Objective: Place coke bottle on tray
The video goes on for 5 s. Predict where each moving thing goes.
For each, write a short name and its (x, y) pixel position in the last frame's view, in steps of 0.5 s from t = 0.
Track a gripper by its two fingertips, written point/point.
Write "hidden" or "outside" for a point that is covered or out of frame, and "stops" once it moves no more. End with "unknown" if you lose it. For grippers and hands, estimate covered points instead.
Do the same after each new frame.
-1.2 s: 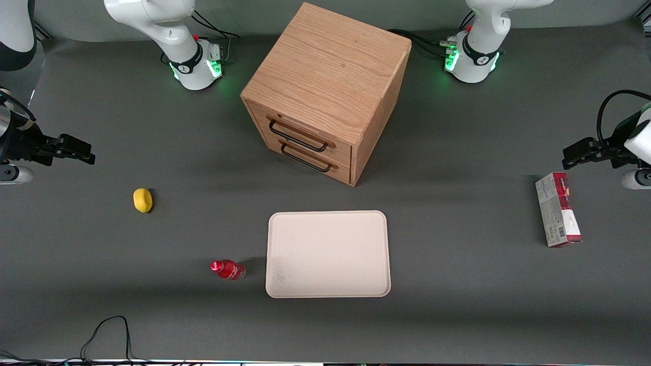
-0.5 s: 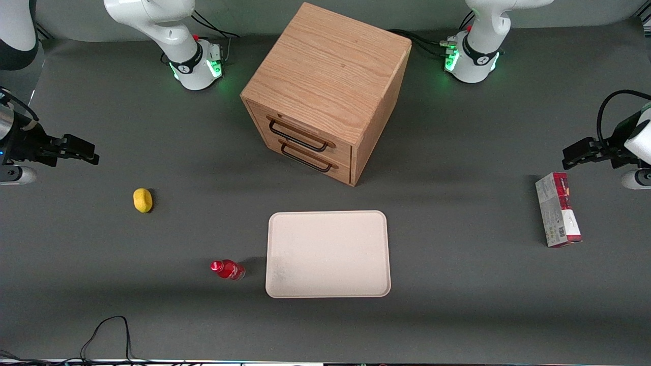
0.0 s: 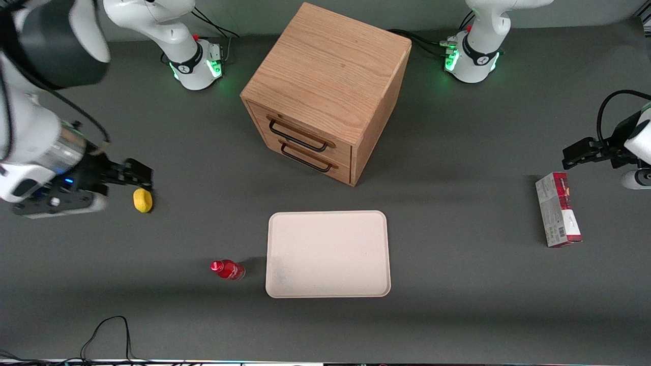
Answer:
red coke bottle: (229, 269) (229, 269) (229, 269) (229, 269) (229, 270) (229, 270) (229, 270) (217, 266) (214, 254) (228, 231) (243, 217)
gripper: (110, 192)/(151, 188) (160, 236)/(200, 228) (169, 253)/(207, 246) (195, 274)/(229, 267) (203, 272)/(235, 266) (205, 267)/(236, 262) (215, 267)/(226, 265) (210, 267)/(221, 266) (176, 243)/(190, 241) (167, 216)/(181, 212) (227, 201)/(241, 196)

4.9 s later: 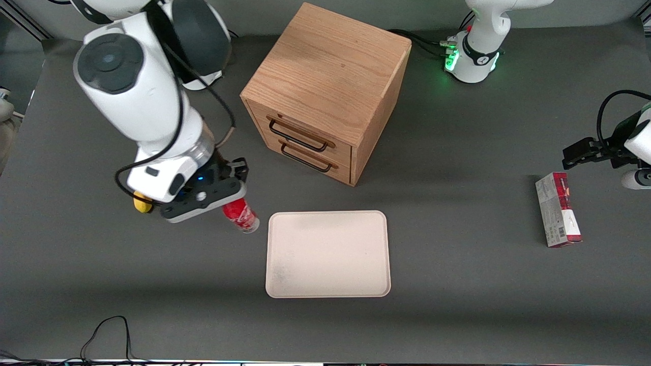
red coke bottle: (239, 212) (255, 233) (270, 254) (275, 262) stops
gripper: (219, 201)/(233, 196) (240, 225)/(253, 220) (264, 254)/(275, 250) (265, 258)/(275, 254) (261, 260)/(280, 252) (247, 258)/(279, 245) (194, 212)/(234, 199) (102, 197)/(146, 190) (51, 176)/(93, 172) (49, 173)/(90, 170) (47, 171)/(88, 169)

